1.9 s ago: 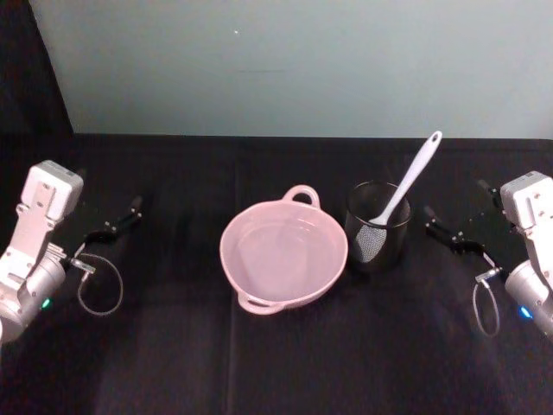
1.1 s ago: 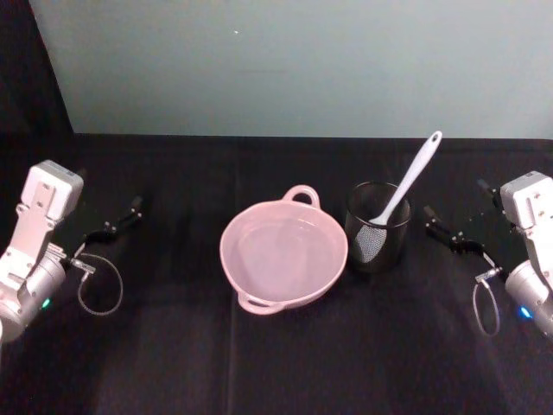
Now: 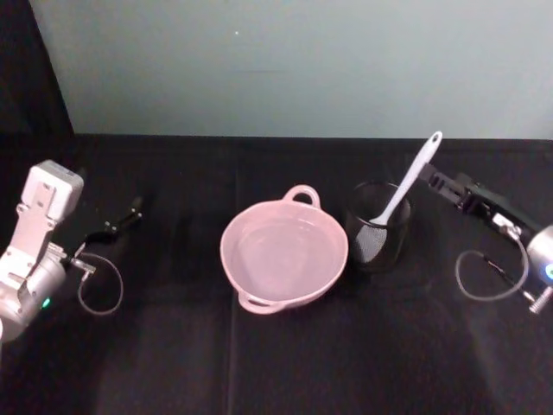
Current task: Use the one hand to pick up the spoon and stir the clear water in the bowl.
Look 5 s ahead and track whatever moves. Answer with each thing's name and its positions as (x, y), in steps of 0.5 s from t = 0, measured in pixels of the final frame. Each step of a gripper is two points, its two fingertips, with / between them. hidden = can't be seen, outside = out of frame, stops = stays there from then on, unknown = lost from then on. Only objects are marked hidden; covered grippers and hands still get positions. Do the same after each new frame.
white silicone spatula: (397, 198) (397, 198) (397, 198) (397, 198) (403, 187) (393, 154) (352, 127) (302, 197) (272, 236) (280, 236) (288, 236)
robot's right gripper: (421, 171)/(454, 179) (399, 156)/(431, 164) (399, 156)/(429, 163) (407, 158)/(423, 162) (416, 160)/(420, 161) (425, 99)/(431, 97) (350, 85)/(355, 80) (305, 177)/(309, 172) (262, 204)/(265, 199) (286, 158)/(291, 153) (310, 190)/(314, 185)

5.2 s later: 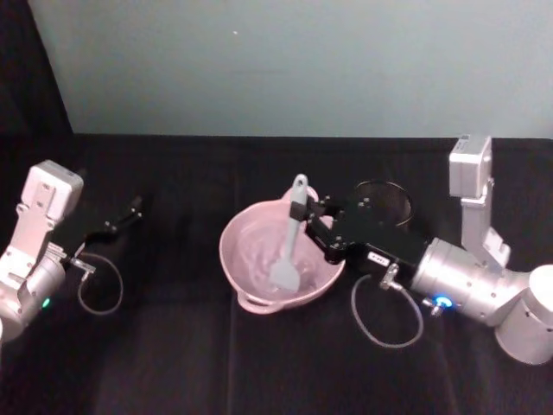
white silicone spatula: (291, 236) (301, 222) (310, 208) (292, 234) (264, 202) (310, 189) (289, 234) (277, 202) (302, 196) (282, 221) (278, 220)
robot's right gripper: (291, 210)/(295, 205) (264, 176)/(269, 171) (310, 157)/(315, 152) (292, 205)/(296, 200) (264, 174)/(269, 170) (308, 161)/(314, 157) (287, 206)/(291, 201) (259, 175)/(264, 171) (307, 155)/(313, 151) (281, 207)/(286, 202) (255, 175)/(261, 170)

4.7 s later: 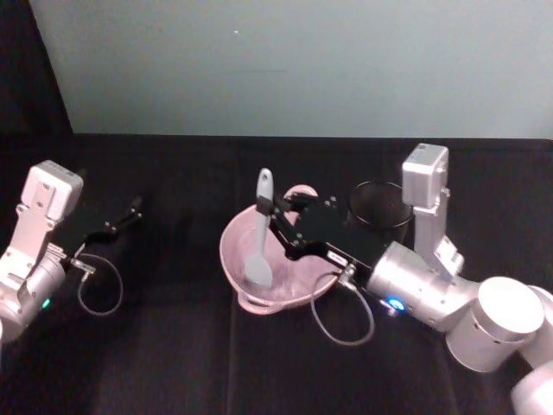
white silicone spatula: (261, 232) (289, 212) (308, 211) (270, 233) (291, 215) (313, 198) (279, 216) (287, 195) (301, 204) (275, 213) (287, 187)
robot's right gripper: (260, 204)/(265, 199) (275, 156)/(281, 152) (306, 184)/(312, 180) (255, 201)/(260, 195) (268, 157)/(273, 152) (309, 169)/(315, 164) (269, 195)/(274, 190) (277, 160)/(282, 156) (314, 168)/(319, 164) (262, 190)/(267, 186) (280, 152)/(286, 148)

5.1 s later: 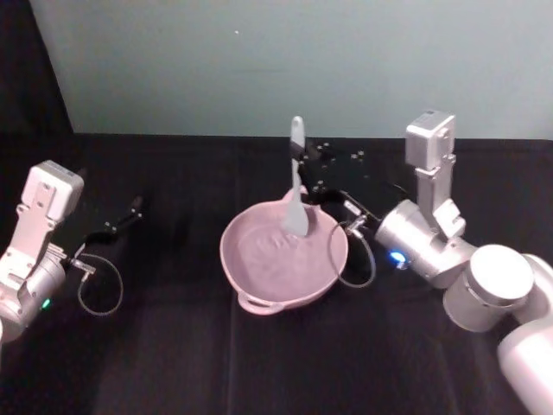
white silicone spatula: (296, 180) (299, 214) (257, 204) (294, 188) (291, 211) (300, 177) (357, 128) (395, 139) (410, 157) (399, 179) (396, 187)
robot's right gripper: (290, 149)/(296, 145) (298, 181)/(303, 176) (254, 173)/(259, 168) (296, 156)/(302, 152) (282, 186)/(287, 181) (300, 143)/(305, 139) (385, 69)/(391, 67) (443, 80)/(448, 79) (430, 113)/(435, 113) (415, 140)/(419, 140) (412, 148)/(416, 148)

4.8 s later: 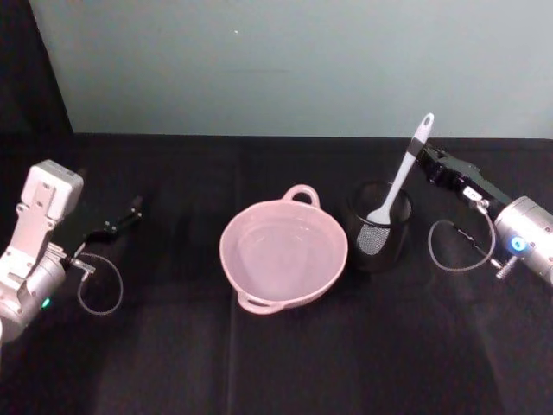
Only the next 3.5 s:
robot's right gripper: (412, 146)/(416, 147) (410, 146)/(416, 147) (401, 145)/(422, 147) (397, 157)/(437, 144) (421, 174)/(470, 146) (484, 179)/(541, 157) (495, 184)/(551, 165) (494, 184)/(550, 165)

